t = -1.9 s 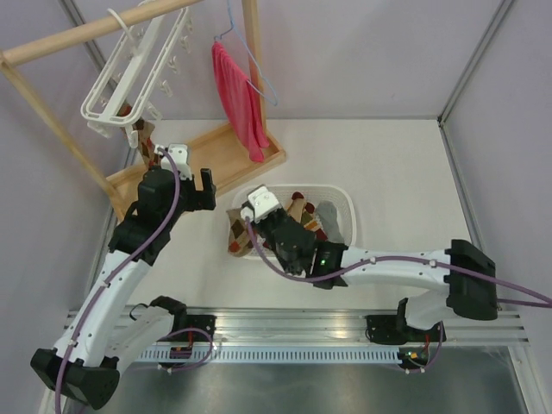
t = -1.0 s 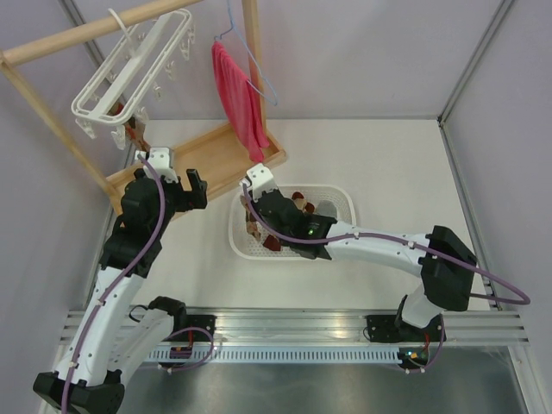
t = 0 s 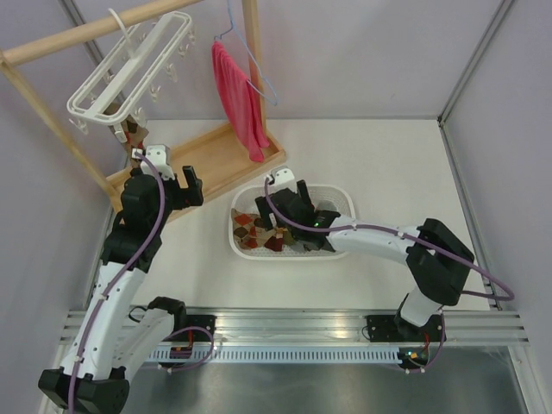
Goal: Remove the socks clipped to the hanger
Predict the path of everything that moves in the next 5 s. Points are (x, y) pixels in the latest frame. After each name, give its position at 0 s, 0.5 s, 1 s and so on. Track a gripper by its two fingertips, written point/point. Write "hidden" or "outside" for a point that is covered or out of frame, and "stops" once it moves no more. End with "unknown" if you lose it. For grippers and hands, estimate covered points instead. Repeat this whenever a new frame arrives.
argyle sock: (132, 144) (129, 148) (123, 148) (131, 152) (131, 152) (137, 146) (132, 146) (132, 146) (134, 145) hidden (135, 164)
robot's left gripper: (167, 182)/(200, 181) (165, 185)/(197, 183) (135, 187)/(166, 175) (120, 178)/(149, 163) (122, 168)/(144, 156) (127, 156)/(130, 155) (130, 155)/(130, 155) (107, 165)/(130, 151) (117, 155)/(131, 148) (125, 140)/(125, 140) (137, 154)/(137, 154)
robot's right gripper: (268, 212)/(295, 201) (266, 189)/(293, 183) (278, 190)/(303, 185) (274, 190)/(297, 184) (271, 197)/(292, 191) (270, 197)/(290, 192) (270, 196)/(290, 191) (268, 196)/(288, 191) (268, 198)/(287, 193) (267, 196)/(287, 191) (240, 216)/(260, 199)

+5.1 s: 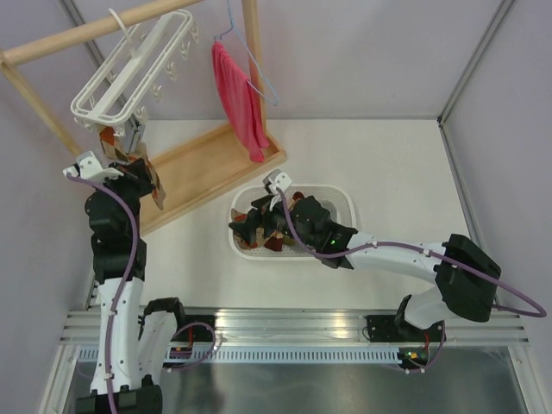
argyle sock: (135, 164) (158, 175) (177, 183) (174, 184) (174, 180) (175, 177) (182, 175) (189, 174) (191, 174) (188, 176) (183, 179)
robot's left gripper: (141, 159)/(141, 159) (166, 179)/(166, 179) (183, 189)/(183, 189) (182, 194)/(182, 194) (183, 195)/(183, 195) (180, 195)/(180, 195) (149, 215)/(178, 202) (123, 165)/(155, 150) (126, 136)/(157, 123) (133, 127)/(162, 115) (137, 118)/(160, 111)
robot's right gripper: (231, 223)/(251, 203) (208, 239)/(229, 213) (200, 241)/(222, 216) (185, 244)/(207, 218) (164, 230)/(190, 207) (190, 212)/(191, 212) (200, 214)/(200, 214) (207, 214)/(207, 214) (209, 215)/(209, 215) (206, 223)/(206, 223) (201, 226)/(201, 226)

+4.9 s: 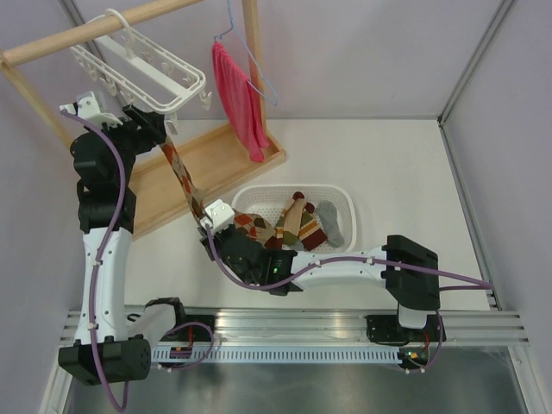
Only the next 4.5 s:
argyle sock: (183, 179) (185, 194) (193, 223) (207, 235) (246, 220) (319, 192) (323, 210) (320, 232) (316, 234) (316, 234)
robot's left gripper: (136, 119)/(161, 111) (148, 111)/(159, 108) (153, 107)/(158, 106) (144, 136)/(172, 128) (150, 165)/(179, 159) (153, 166)/(181, 160) (153, 166)/(181, 160) (154, 169)/(182, 163) stops
robot's right gripper: (201, 226)/(201, 226) (199, 227)/(199, 227) (200, 232)/(200, 232) (202, 231)/(202, 231) (255, 204)/(255, 204) (325, 182)/(325, 182) (328, 199)/(328, 199) (315, 205)/(345, 202) (353, 181)/(385, 180) (372, 171)/(403, 173)

